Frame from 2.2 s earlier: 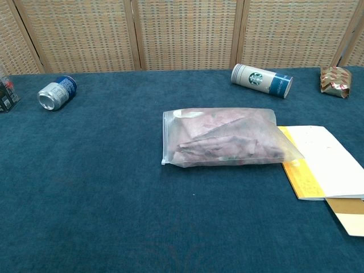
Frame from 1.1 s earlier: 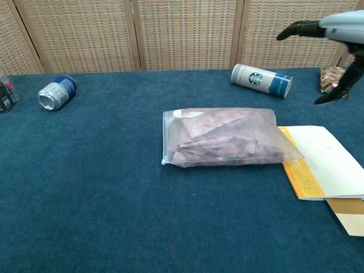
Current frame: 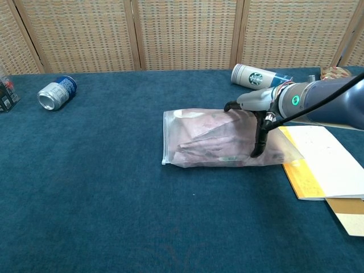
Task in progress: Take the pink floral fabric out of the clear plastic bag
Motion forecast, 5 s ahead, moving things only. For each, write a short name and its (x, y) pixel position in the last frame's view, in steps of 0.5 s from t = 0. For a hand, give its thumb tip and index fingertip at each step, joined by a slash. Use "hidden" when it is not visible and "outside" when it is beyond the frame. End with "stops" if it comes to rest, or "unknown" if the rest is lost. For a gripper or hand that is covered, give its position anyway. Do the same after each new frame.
clear plastic zip bag: (226, 138) (224, 135) (212, 113) (199, 83) (186, 79) (171, 77) (166, 75) (161, 76) (161, 84) (158, 106) (162, 114)
pink floral fabric: (226, 140) (223, 138) (209, 117) (196, 89) (184, 85) (168, 82) (162, 80) (158, 80) (157, 88) (156, 108) (159, 115)
left robot hand: outside outside outside (24, 74)/(46, 25) (83, 73)/(102, 36) (108, 78)/(125, 43) (109, 78)/(136, 48) (111, 76)/(133, 56) (110, 83)/(128, 66) (114, 92)/(131, 76) (125, 88)/(141, 72)
right robot hand: (253, 156)/(225, 111) (250, 148)/(226, 113) (236, 119)/(224, 100) (228, 95)/(216, 70) (216, 90)/(205, 66) (201, 88)/(192, 64) (195, 88)/(188, 62) (190, 87)/(184, 61) (191, 94)/(186, 68) (230, 121)/(206, 79) (283, 136)/(238, 82)

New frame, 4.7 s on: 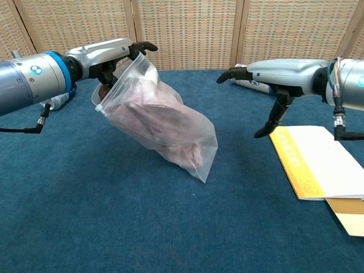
clear plastic zip bag: (156, 118) (165, 111) (169, 111) (170, 111) (170, 113) (170, 113) (172, 115) (179, 106) (228, 104) (279, 105) (276, 101)
pink floral fabric: (154, 119) (162, 112) (166, 112) (166, 112) (166, 113) (166, 113) (167, 115) (169, 106) (146, 93) (95, 90) (74, 105)
left robot hand: (118, 96)/(135, 79) (129, 83)/(145, 68) (136, 82)/(151, 67) (136, 82)/(151, 68) (135, 83)/(151, 69) (135, 83)/(150, 69) (138, 84)/(155, 66) (133, 78)/(148, 58) (94, 54)/(110, 35) (30, 26)/(45, 13) outside
right robot hand: (255, 136)/(218, 82) (302, 135)/(251, 82) (288, 152)/(237, 129) (245, 168)/(204, 169) (217, 165)/(187, 165) (209, 165)/(182, 166) (205, 164)/(192, 165) (221, 151)/(210, 151) (277, 129)/(264, 129) (327, 117)/(312, 115) (345, 105)/(314, 99)

